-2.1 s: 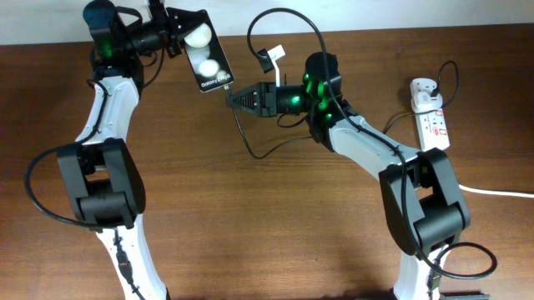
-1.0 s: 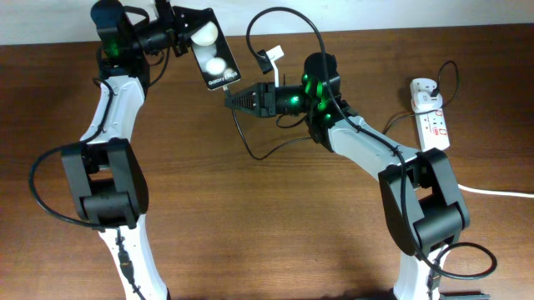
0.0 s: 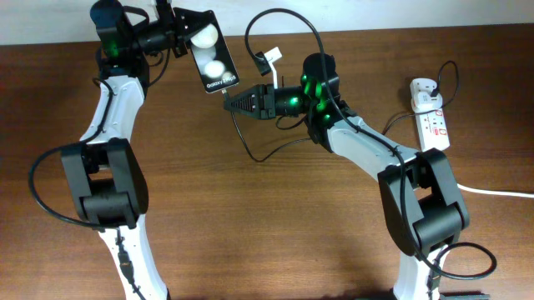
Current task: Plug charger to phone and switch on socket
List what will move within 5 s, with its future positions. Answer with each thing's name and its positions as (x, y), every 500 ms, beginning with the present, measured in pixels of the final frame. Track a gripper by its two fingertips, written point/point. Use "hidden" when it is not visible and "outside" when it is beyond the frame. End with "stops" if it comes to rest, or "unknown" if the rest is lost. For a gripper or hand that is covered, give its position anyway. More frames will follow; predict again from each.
black Galaxy phone: (213, 52) (212, 53) (211, 57) (203, 60) (235, 83) (262, 110) (273, 124) (277, 130) (276, 132) (262, 131) (261, 136)
black charger cable: (334, 139) (333, 140) (332, 143) (331, 145) (339, 155) (346, 162) stops
robot's left gripper: (215, 21)/(215, 20) (215, 21)/(215, 20) (216, 25)/(216, 24) (203, 27)/(203, 26) (247, 59)/(247, 58) (265, 88)/(266, 87) (284, 95)/(285, 95) (284, 108)/(287, 105) (276, 116)/(295, 99) (246, 115)/(268, 92) (242, 127)/(262, 99)
robot's right gripper: (226, 103)/(226, 103) (225, 104)/(225, 104) (224, 95)/(226, 97) (261, 86)/(272, 104) (307, 106)/(337, 116) (317, 120)/(351, 129) (317, 124)/(352, 134) stops

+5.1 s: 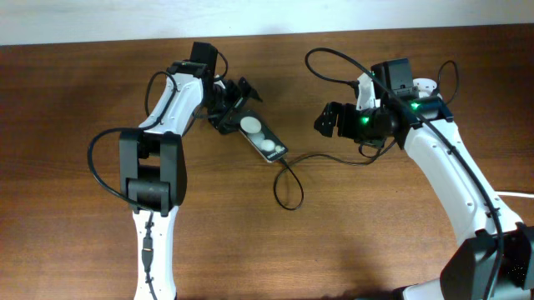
black Galaxy phone: (261, 137) (260, 137) (284, 131) stops
robot's left gripper: (241, 129)/(261, 102) (232, 135)/(254, 109) (263, 115)/(287, 92) (227, 74)/(256, 56) (180, 104)/(219, 102) stops
robot's right gripper: (317, 125)/(352, 133) (317, 125)/(352, 133) (317, 125)/(352, 134) (319, 125)/(354, 133) (382, 107)/(415, 126) (432, 111)/(461, 130) (425, 105)/(453, 119) (414, 98)/(441, 110) (412, 97)/(438, 110) (408, 99)/(434, 113) (431, 91)/(465, 108)

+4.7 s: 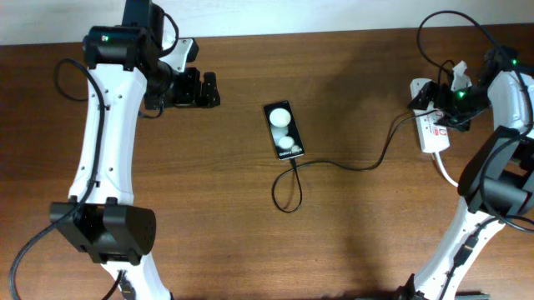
robot's left gripper: (180, 104)/(219, 101) (180, 104)/(219, 101) (180, 104)/(219, 102) (172, 92)/(213, 91) (147, 108)/(194, 112) (134, 162)/(183, 164) (135, 185)/(182, 183) (129, 194)/(174, 189) stops
robot's right gripper: (409, 106)/(437, 122) (433, 96)/(470, 114) (428, 98)/(465, 115) (428, 98)/(465, 116) (429, 98)/(466, 115) (429, 98)/(466, 115) (429, 98)/(466, 115) (429, 98)/(466, 115) (429, 98)/(466, 115) (429, 98)/(466, 115) (431, 80)/(469, 94)

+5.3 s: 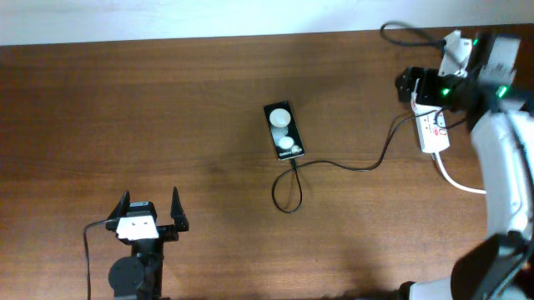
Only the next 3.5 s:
robot's right gripper: (397, 81)/(436, 85) (382, 145)/(426, 139) (386, 169)/(432, 166) (394, 174)/(439, 176) (382, 179)/(426, 177) stops

